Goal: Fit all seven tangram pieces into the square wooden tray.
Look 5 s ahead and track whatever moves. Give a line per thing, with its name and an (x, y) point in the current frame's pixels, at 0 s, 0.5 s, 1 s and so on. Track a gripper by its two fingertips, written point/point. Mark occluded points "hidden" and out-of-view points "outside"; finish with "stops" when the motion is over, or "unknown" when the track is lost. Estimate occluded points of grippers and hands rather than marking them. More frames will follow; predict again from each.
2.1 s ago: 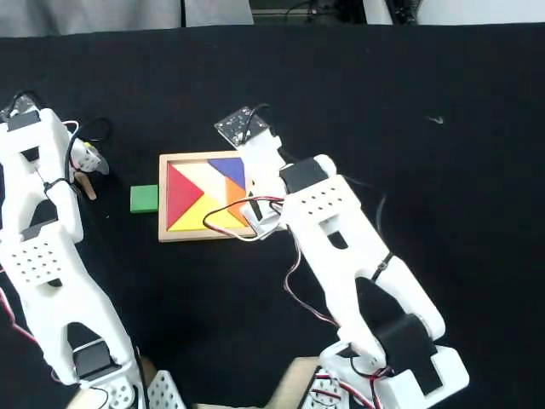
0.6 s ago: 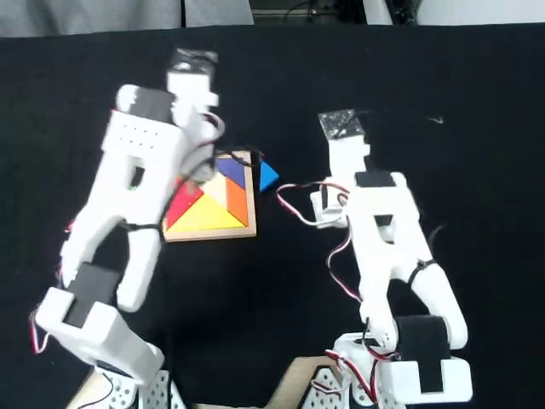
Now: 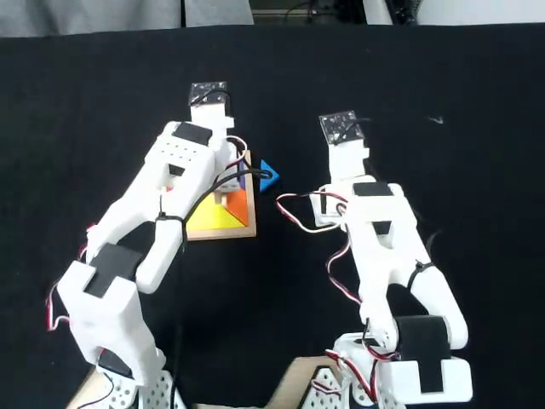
left gripper: (214, 193)/(228, 193) (214, 194)/(228, 193) (209, 193)/(230, 192) (206, 187)/(228, 185) (206, 187)/(228, 184) (205, 186)/(228, 183) (204, 186)/(225, 183) (202, 190)/(223, 188) (204, 189)/(224, 187) (207, 190)/(226, 188) (207, 195)/(226, 193)

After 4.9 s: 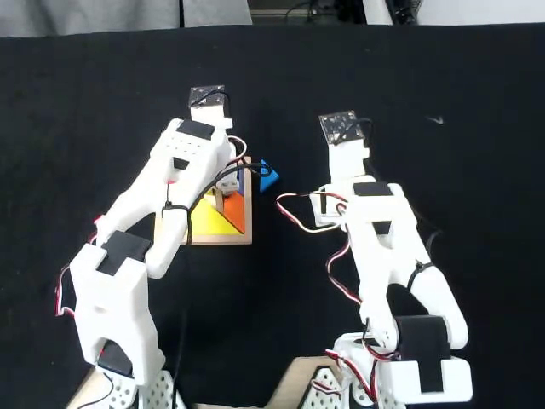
left gripper: (209, 196)/(227, 193) (198, 193)/(221, 191) (189, 186)/(214, 184) (179, 180)/(205, 177) (185, 182)/(209, 179) (190, 186)/(215, 183) (188, 189)/(216, 187) (187, 192)/(216, 190) (112, 188)/(141, 178) (46, 234)/(73, 222) (10, 308)/(36, 299)
right gripper: (338, 215)/(349, 213) (338, 215)/(349, 213) (338, 215)/(349, 213) (338, 215)/(349, 213) (338, 215)/(349, 213) (338, 215)/(349, 213) (338, 215)/(349, 213) (338, 215)/(349, 213) (310, 214)/(322, 209) (240, 217)/(249, 202) (154, 224)/(159, 194)

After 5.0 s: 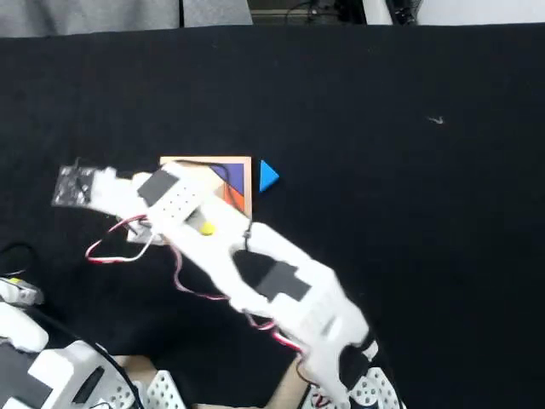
right gripper: (154, 224)/(159, 194) (150, 216)/(152, 182) (152, 214)/(149, 186) (155, 198)/(160, 170) (188, 165)/(210, 146) (205, 187)/(226, 169) (207, 188)/(227, 170) (205, 189)/(226, 171) (198, 192)/(219, 173) (197, 192)/(220, 172) (197, 189)/(221, 169)

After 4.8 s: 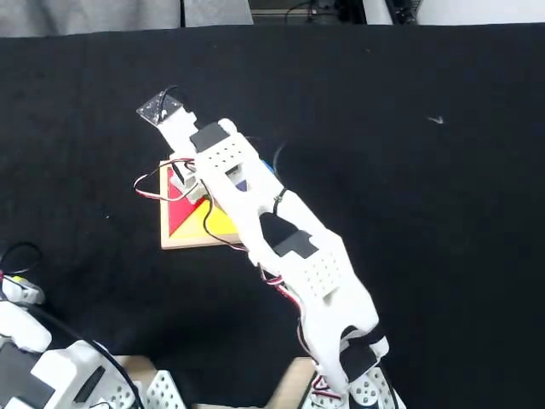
right gripper: (197, 193)/(221, 171) (197, 184)/(222, 165) (212, 168)/(238, 151) (242, 152)/(269, 140) (282, 162)/(309, 154) (276, 173)/(301, 167) (270, 176)/(290, 170) (264, 178)/(280, 172) (262, 169)/(277, 163) (237, 170)/(248, 161) (207, 174)/(212, 161)

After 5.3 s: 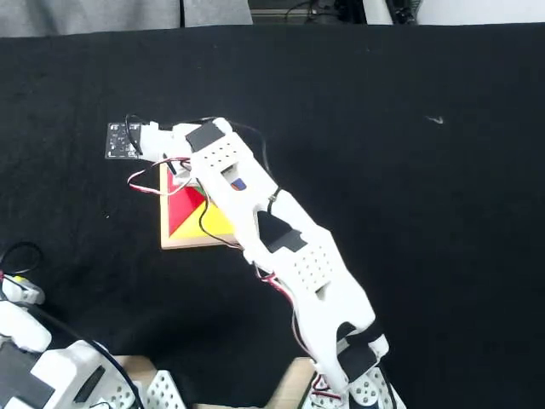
right gripper: (189, 176)/(190, 161) (186, 178)/(187, 160) (181, 180)/(182, 158) (191, 170)/(195, 152) (196, 164)/(202, 149) (183, 175)/(187, 161) (175, 184)/(177, 171) (183, 182)/(185, 169) (192, 172)/(195, 160) (202, 161)/(206, 149) (204, 164)/(208, 152)

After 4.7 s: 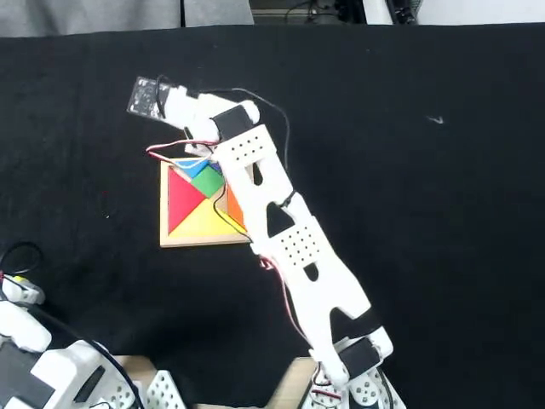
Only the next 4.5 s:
left gripper: (11, 308)/(37, 298) (11, 308)/(37, 298) (28, 285)/(53, 271) (43, 194)/(72, 179) (51, 95)/(89, 81) (0, 141)/(44, 118) (36, 186)/(77, 173) (71, 199)/(107, 190) (96, 197)/(129, 191) (112, 199)/(142, 196)
right gripper: (205, 157)/(210, 145) (202, 168)/(207, 156) (220, 148)/(226, 137) (284, 90)/(292, 84) (375, 26)/(386, 21) (358, 117)/(367, 113) (358, 192)/(366, 189) (350, 221)/(357, 219) (348, 214)/(355, 212) (353, 205)/(360, 204)

